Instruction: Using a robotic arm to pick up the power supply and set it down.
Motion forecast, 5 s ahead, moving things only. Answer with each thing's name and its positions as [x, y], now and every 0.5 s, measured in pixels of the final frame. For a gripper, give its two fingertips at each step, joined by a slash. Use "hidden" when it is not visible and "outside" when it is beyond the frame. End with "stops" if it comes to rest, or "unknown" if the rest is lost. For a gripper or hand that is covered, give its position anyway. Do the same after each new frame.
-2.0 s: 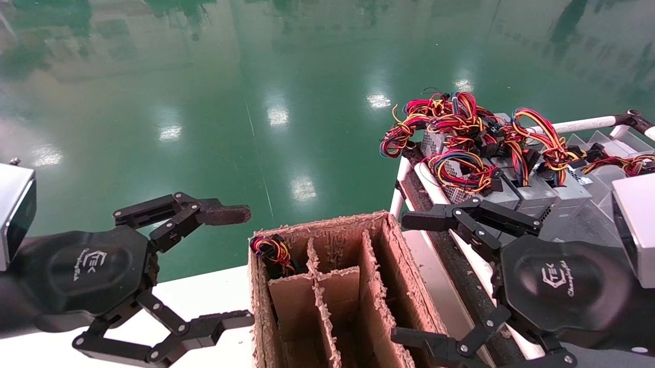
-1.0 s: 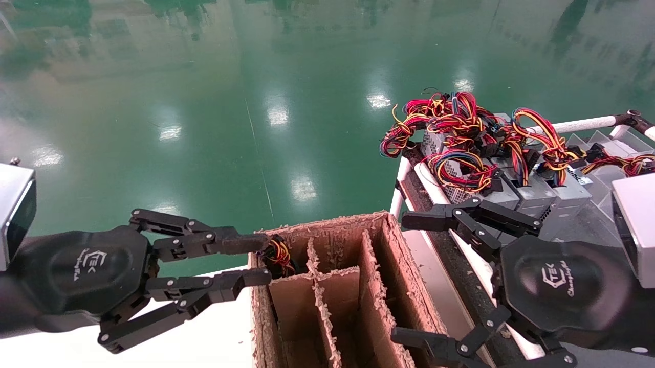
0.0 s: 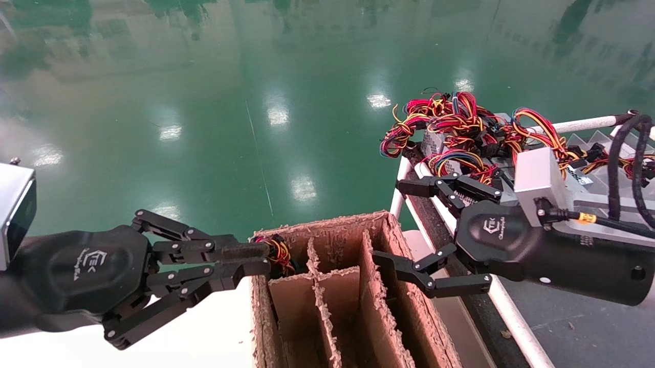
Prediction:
grey power supply with coloured cables: [288, 285] [288, 285] [288, 285] [288, 285] [287, 285] [285, 284] [288, 269] [293, 243] [309, 223] [372, 221] [435, 220]
robot's left gripper: [270, 263]/[269, 254] [268, 277]/[267, 241] [258, 303]/[258, 222] [248, 319]/[250, 213] stops
robot's right gripper: [371, 249]/[391, 198] [317, 239]/[340, 202] [268, 270]/[292, 233] [260, 281]/[285, 247] [256, 275]/[279, 248] [259, 265]/[272, 251] [259, 258]/[265, 252] [264, 231]/[270, 225] [302, 147]/[306, 143] [371, 92]/[375, 86] [460, 109]/[463, 102]

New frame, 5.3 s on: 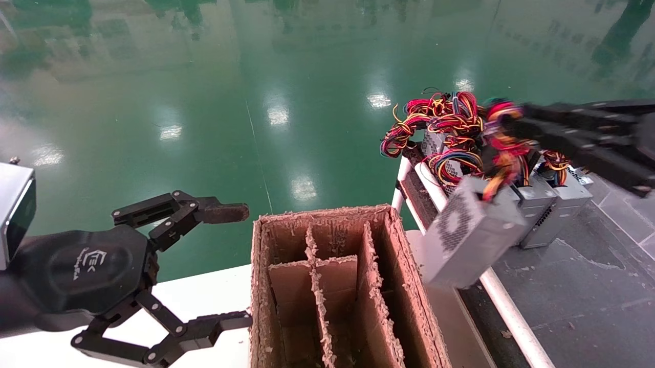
grey power supply with coloured cables: [473, 219] [494, 232] [516, 245] [512, 238] [509, 238] stops
robot's right gripper: [519, 124]/[523, 117] [592, 151]/[597, 144] [554, 181]/[558, 175] [525, 170]/[529, 165] [516, 181]/[523, 173] [514, 170]/[527, 154] [511, 154]/[531, 126] [482, 179]/[500, 139] [451, 216]/[465, 164] [420, 270]/[430, 201] [395, 335]/[401, 242]

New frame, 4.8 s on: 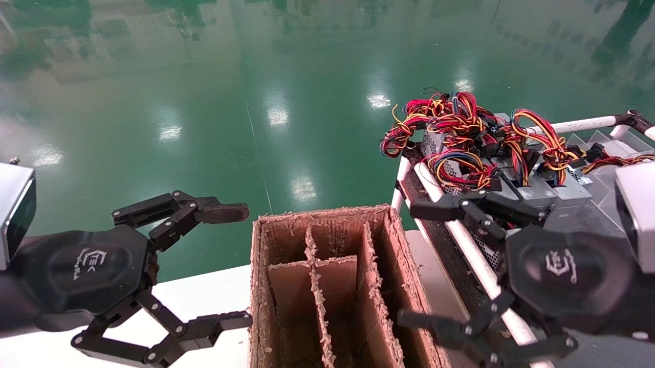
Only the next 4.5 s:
robot's right gripper: [403, 313]/[410, 228] [393, 343]/[398, 247] [395, 336]/[400, 243] stops

